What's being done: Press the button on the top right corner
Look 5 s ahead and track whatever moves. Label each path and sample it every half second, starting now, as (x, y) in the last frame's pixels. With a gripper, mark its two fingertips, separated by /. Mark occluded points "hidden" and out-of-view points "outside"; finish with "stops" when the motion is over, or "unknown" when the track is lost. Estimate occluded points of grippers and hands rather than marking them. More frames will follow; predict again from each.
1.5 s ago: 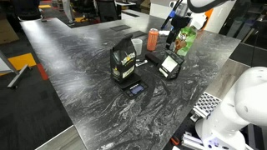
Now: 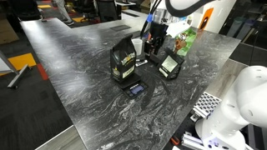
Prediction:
gripper: (155, 54)/(148, 58) (148, 63)/(146, 64) (146, 65)/(146, 65) (147, 69)/(147, 69) (148, 72)/(148, 72) (145, 74)/(145, 74) (142, 82)/(142, 82) (141, 83)/(141, 83) (139, 83)/(139, 83) stops

